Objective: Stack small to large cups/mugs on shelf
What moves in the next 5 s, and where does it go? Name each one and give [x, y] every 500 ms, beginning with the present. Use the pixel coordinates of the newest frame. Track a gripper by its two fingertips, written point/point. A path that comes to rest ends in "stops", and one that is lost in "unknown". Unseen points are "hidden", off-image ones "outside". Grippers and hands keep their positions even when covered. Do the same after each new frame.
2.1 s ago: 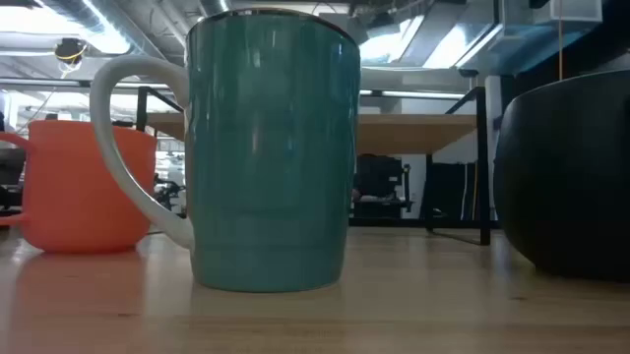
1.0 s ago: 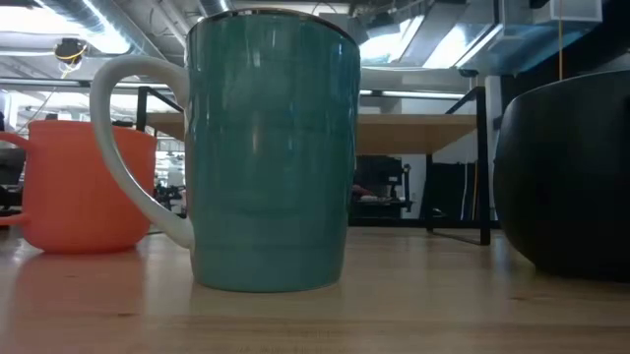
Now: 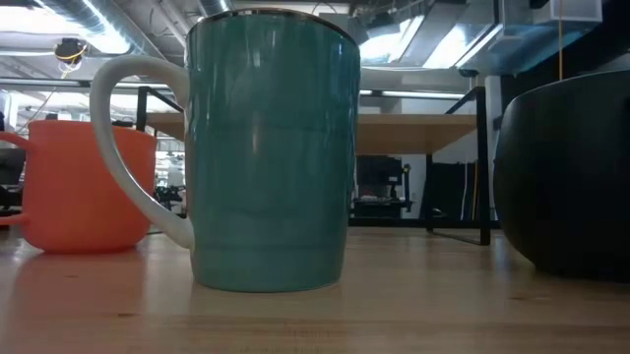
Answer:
robot's left gripper: outside outside outside outside outside outside outside outside outside [124, 3]/[124, 3] outside
robot's right gripper: outside outside outside outside outside outside outside outside outside [342, 60]/[349, 69] [330, 17]/[357, 50]

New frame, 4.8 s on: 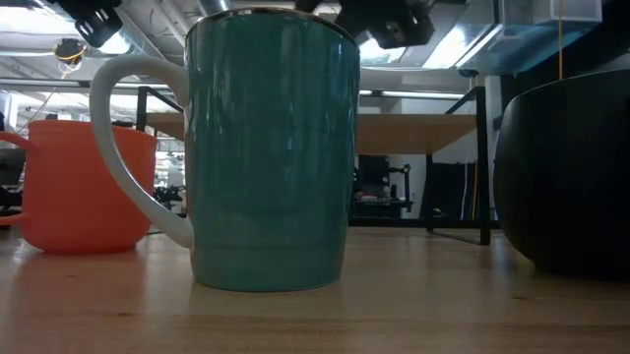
teal mug with white handle: [264, 149] [264, 149] [264, 149] [267, 149] [269, 138] [294, 89] [333, 41] [330, 48] [333, 63] [335, 70] [335, 71]
robot's left gripper: [117, 4]/[117, 4] outside outside [116, 3]/[116, 3] [118, 5]/[118, 5] [120, 6]/[120, 6] [123, 7]/[123, 7] [123, 7]/[123, 7] [123, 7]/[123, 7] outside outside
robot's right gripper: [299, 22]/[322, 52] [341, 34]/[369, 66] [323, 81]/[351, 104] [318, 112]/[347, 131] [328, 123]/[336, 128] [321, 79]/[325, 83] [353, 3]/[356, 6] [350, 31]/[352, 33] [354, 54]/[357, 55] [355, 59]/[358, 61] [356, 64]/[359, 65]

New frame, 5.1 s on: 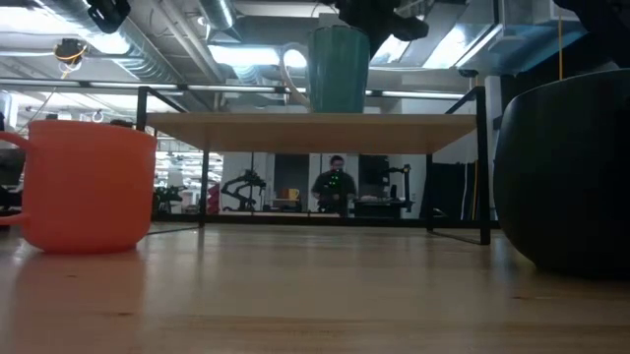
teal mug with white handle: [336, 72] [337, 76] [338, 76] [340, 76] [341, 76] [340, 77] [340, 77] [340, 77] [339, 77] [340, 76] [355, 78]
robot's left gripper: outside outside outside outside outside outside [139, 23]/[139, 23] [221, 47]/[221, 47] [281, 77]/[281, 77] [311, 71]/[311, 71] [339, 76]/[339, 76]
robot's right gripper: [355, 63]/[359, 65] [354, 61]/[359, 64] [354, 62]/[360, 65] [357, 74]/[363, 77] [354, 64]/[359, 66] [352, 55]/[359, 58] [371, 9]/[381, 16] [382, 1]/[383, 1] outside outside outside

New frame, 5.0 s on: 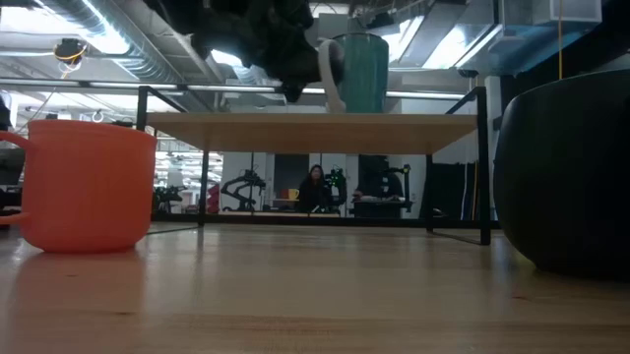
teal mug with white handle: [355, 78] [361, 77] [361, 77] [363, 77] [368, 77] [375, 77] [381, 78] stops
robot's left gripper: [339, 76]/[339, 76] [342, 89]/[342, 89] [316, 111]/[316, 111] [324, 100]/[324, 100] [333, 87]/[333, 87] [348, 96]/[348, 96] [349, 88]/[349, 88] [358, 49]/[358, 49] [372, 33]/[372, 33] [374, 29]/[374, 29] [369, 57]/[369, 57]

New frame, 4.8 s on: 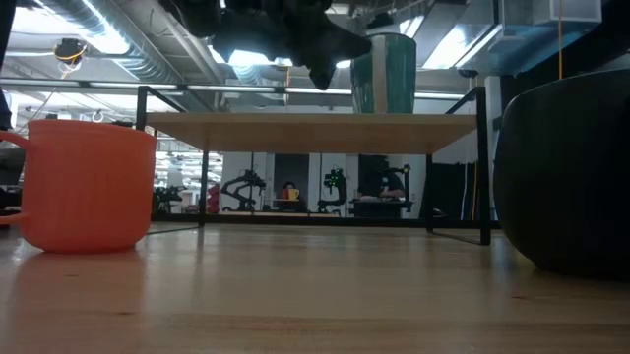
round black mug: [595, 175] [595, 175] [595, 175] [595, 175] [595, 175] [595, 175] [595, 175] [582, 165] [566, 153] [534, 125] [460, 84]
robot's left gripper: [368, 52]/[368, 52] [374, 44]/[374, 44] [375, 39]/[375, 39] [376, 47]/[376, 47] [368, 65]/[368, 65] [285, 13]/[285, 13] outside outside [235, 3]/[235, 3] [233, 20]/[233, 20] [228, 38]/[228, 38]
robot's right gripper: outside outside outside outside outside outside outside [625, 125]/outside [590, 155]/[615, 159] [588, 150]/[598, 152] [486, 79]/[491, 83]

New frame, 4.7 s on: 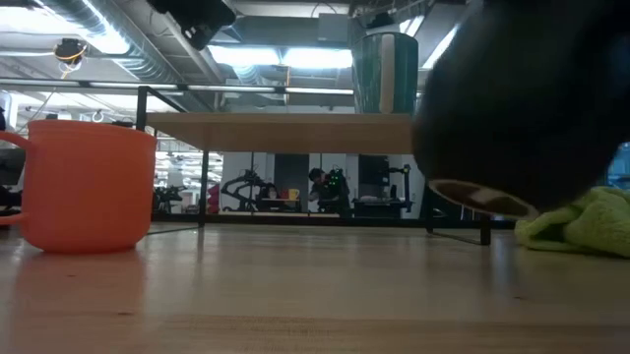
round black mug: [518, 110] [421, 67] [324, 23] [281, 5] [271, 22] [270, 43] [267, 57] [267, 64] [272, 62] [277, 55] [284, 61]
robot's left gripper: [232, 24]/[232, 24] [216, 70]/[216, 70] [215, 89]/[215, 89] [229, 59]/[229, 59] [259, 50]/[259, 50] [266, 63]/[266, 63] [271, 77]/[271, 77] stops
robot's right gripper: [552, 122]/[556, 123] [430, 56]/[433, 59] [343, 24]/[346, 27] [311, 12]/[313, 16] [291, 30]/[293, 33] [297, 52]/[299, 54] [292, 68]/[294, 71] [293, 70]/[295, 72] [303, 50]/[305, 52] [301, 50]/[303, 52] [298, 69]/[300, 70]

